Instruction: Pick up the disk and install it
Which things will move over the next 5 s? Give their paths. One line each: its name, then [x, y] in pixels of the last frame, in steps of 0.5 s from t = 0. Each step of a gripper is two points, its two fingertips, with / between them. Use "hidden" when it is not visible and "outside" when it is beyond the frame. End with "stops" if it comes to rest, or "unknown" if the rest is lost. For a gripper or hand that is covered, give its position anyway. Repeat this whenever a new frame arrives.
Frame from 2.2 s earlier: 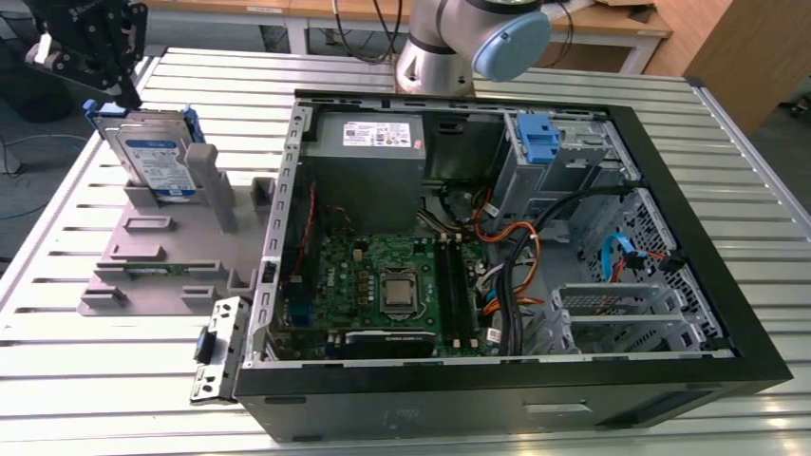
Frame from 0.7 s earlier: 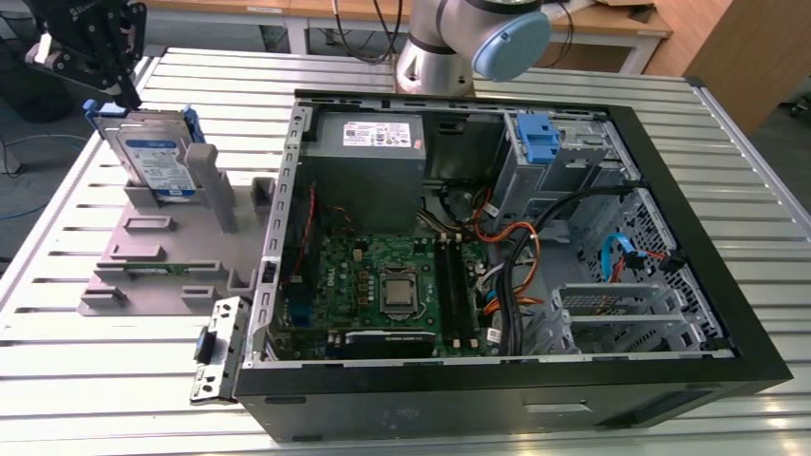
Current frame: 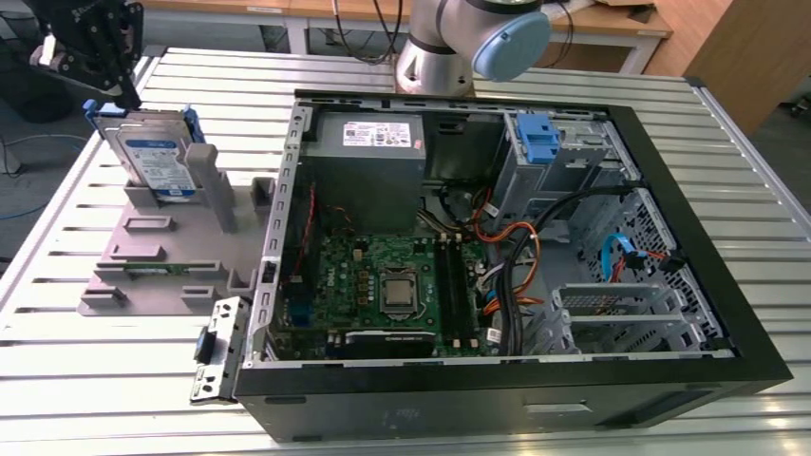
black two-finger gripper: [132, 109]/[137, 105] [132, 109]/[137, 105] [132, 109]/[137, 105] [132, 109]/[137, 105] [129, 112]/[139, 102] [125, 115]/[142, 99] [122, 118]/[144, 96] [122, 122]/[147, 95] [125, 125]/[148, 98] stops

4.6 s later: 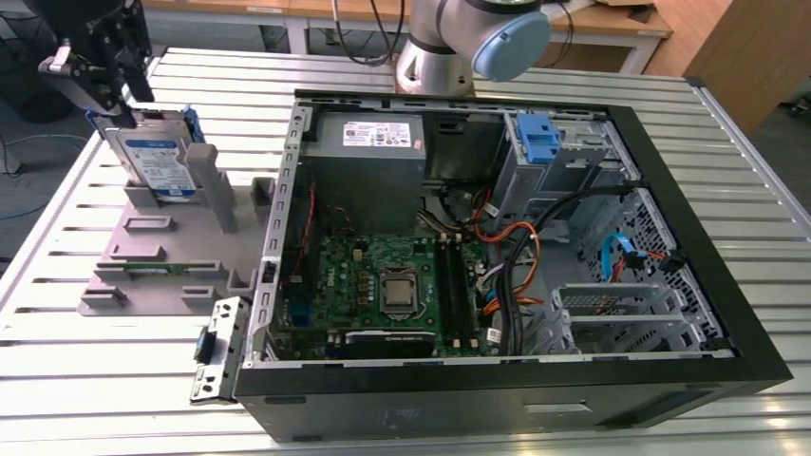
black two-finger gripper: [128, 127]/[147, 100] [130, 127]/[147, 100] [131, 128]/[147, 101] [133, 130]/[148, 104] [135, 132]/[149, 105] [136, 133]/[149, 107] [138, 134]/[149, 108] stops

